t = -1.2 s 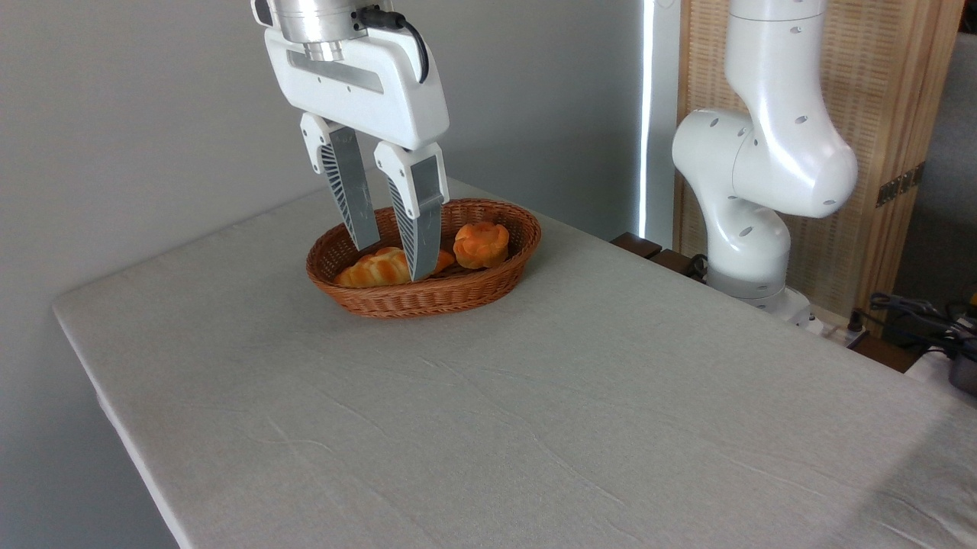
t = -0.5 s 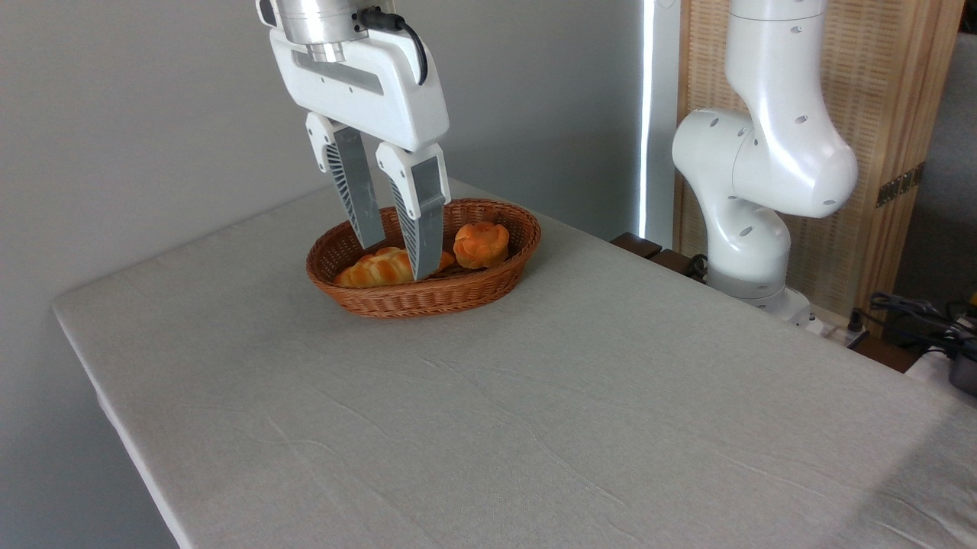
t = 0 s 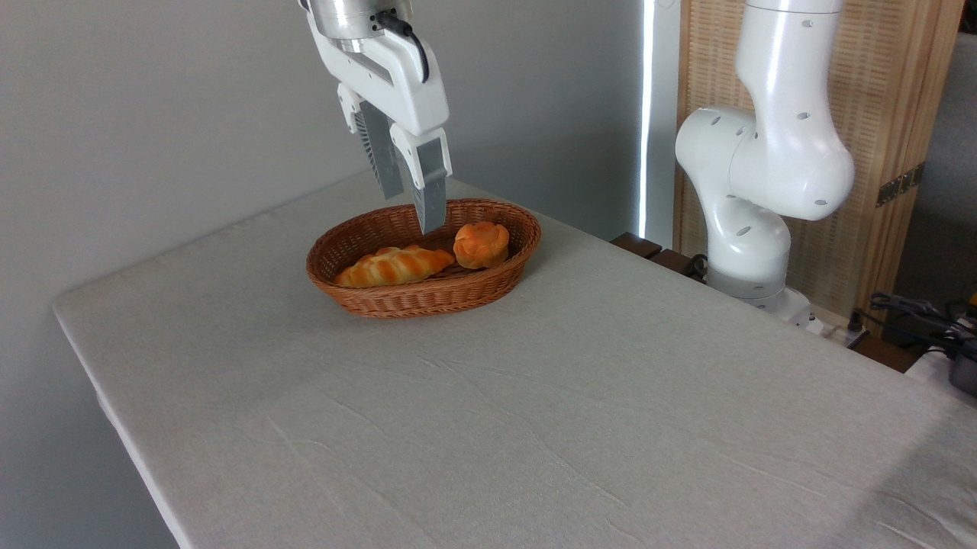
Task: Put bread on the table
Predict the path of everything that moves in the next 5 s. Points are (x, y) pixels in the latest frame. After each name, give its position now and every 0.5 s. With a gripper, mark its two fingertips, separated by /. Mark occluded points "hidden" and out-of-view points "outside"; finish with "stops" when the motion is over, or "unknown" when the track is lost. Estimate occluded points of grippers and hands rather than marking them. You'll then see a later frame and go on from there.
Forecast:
round orange bread bun: (481, 244) (481, 244) (481, 244) (481, 244) (481, 244) (479, 244) (453, 212) (379, 274) (347, 345) (340, 358) (345, 373)
robot gripper: (394, 197)/(433, 230) (450, 180)/(463, 204) (461, 210)/(472, 236) (464, 224)/(475, 250) (467, 239)/(478, 262) (472, 247)/(476, 255) (446, 210)/(449, 218) (368, 268)/(380, 282) (330, 340)/(348, 354) (323, 353)/(343, 370) (314, 347)/(347, 378)

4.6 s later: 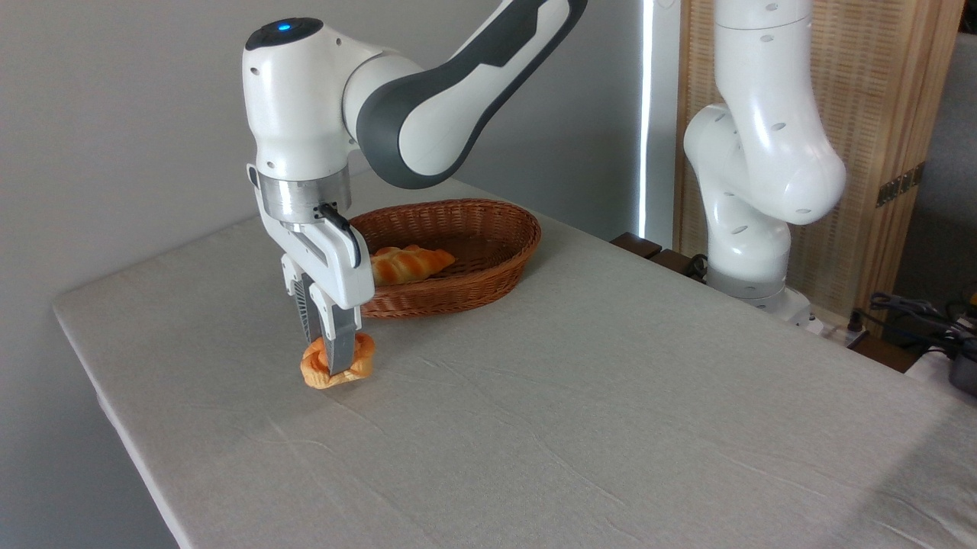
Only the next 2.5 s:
robot gripper: (321, 355)/(340, 372) (313, 345)/(348, 380) (313, 276)/(360, 313) (336, 258)/(388, 291) (349, 252)/(404, 284) (351, 253)/(407, 285)

